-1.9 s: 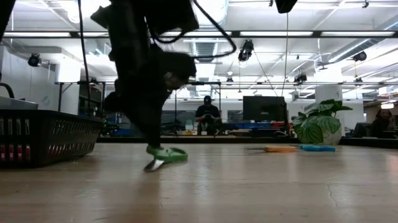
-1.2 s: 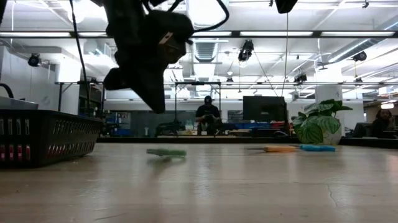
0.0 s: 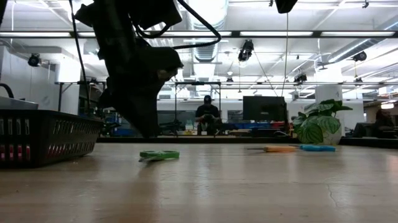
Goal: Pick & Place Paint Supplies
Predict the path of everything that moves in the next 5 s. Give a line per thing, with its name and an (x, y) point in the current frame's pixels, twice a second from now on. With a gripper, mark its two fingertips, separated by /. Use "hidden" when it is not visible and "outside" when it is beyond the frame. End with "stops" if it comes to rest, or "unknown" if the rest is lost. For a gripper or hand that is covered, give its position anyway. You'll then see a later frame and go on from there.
green-handled scissors: (158, 156) (158, 156) (158, 156) (159, 155) (161, 150) (164, 145) (162, 136) (159, 151) (162, 158) stops
robot's left gripper: (148, 137)/(154, 135) (143, 157)/(148, 158) (143, 159)/(147, 160) (146, 160)/(146, 160) (146, 160)/(146, 160) (153, 137)/(153, 137) (154, 115)/(154, 115) (152, 150)/(152, 150) (154, 151)/(156, 151) (158, 141)/(163, 140) (172, 133)/(178, 133)

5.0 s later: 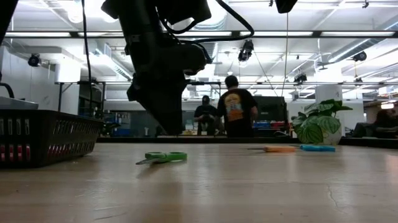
green-handled scissors: (162, 158) (162, 158) (159, 158) (161, 158) (168, 158) (175, 159) stops
robot's left gripper: (172, 133)/(178, 133) (174, 142)/(179, 142) (161, 157)/(167, 157) (152, 160)/(155, 160) (153, 161)/(153, 161) (158, 152)/(158, 152) (159, 150)/(159, 150) (157, 152)/(158, 152) (165, 149)/(170, 147) (176, 145)/(173, 147) (183, 146)/(177, 145)

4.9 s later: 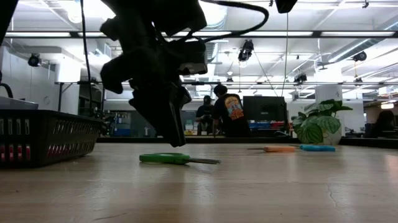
green-handled scissors: (174, 159) (173, 159) (184, 159) (190, 153) (197, 148) (196, 133) (187, 105) (148, 79) (65, 56) (39, 80) (32, 105)
robot's left gripper: (182, 144)/(176, 144) (178, 162)/(171, 162) (173, 166)/(170, 167) (173, 166)/(173, 166) (179, 153)/(179, 153) (187, 141)/(187, 141) (183, 121)/(183, 121) (139, 78)/(140, 78) (52, 60)/(53, 60) (9, 83)/(9, 83) (5, 116)/(6, 115)

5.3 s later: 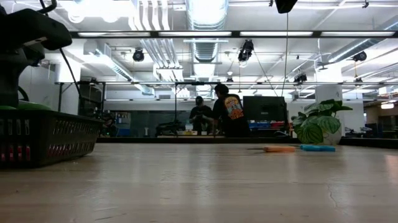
robot's left gripper: (5, 126)/(6, 126) (3, 126)/(15, 123) (31, 96)/(40, 92) (131, 76)/(136, 72) (186, 94)/(189, 90) (227, 109)/(230, 106) (252, 127)/(260, 124) (254, 143)/(262, 141) (255, 148)/(262, 149) (255, 156)/(262, 158) (256, 158)/(257, 159)

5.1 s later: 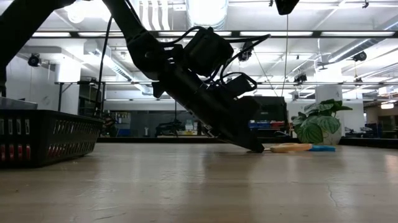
orange-handled scissors: (284, 148) (280, 149) (238, 148) (173, 149) (153, 149) (177, 152) (177, 153) (177, 153) (177, 153) (178, 152) (179, 147)
robot's left gripper: (256, 158)/(257, 158) (254, 156)/(254, 156) (214, 158)/(214, 158) (148, 157)/(148, 157) (125, 158)/(125, 158) (132, 130)/(132, 130) (159, 124)/(163, 124) (186, 134)/(192, 133) (185, 153)/(190, 154) stops

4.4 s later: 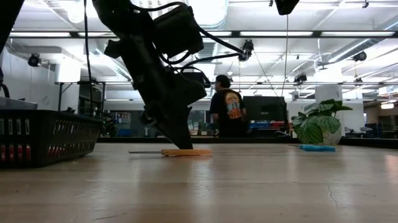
orange-handled scissors: (178, 152) (179, 148) (183, 137) (174, 106) (136, 75) (83, 56) hidden hidden hidden hidden hidden
robot's left gripper: (187, 154)/(188, 154) (187, 154)/(187, 154) (193, 138)/(193, 138) (186, 115)/(186, 115) (150, 80)/(150, 80) (82, 73)/(83, 73) (55, 113)/(55, 113) (53, 131)/(53, 131) (49, 132)/(58, 130) (51, 129)/(62, 126) (121, 67)/(128, 62)

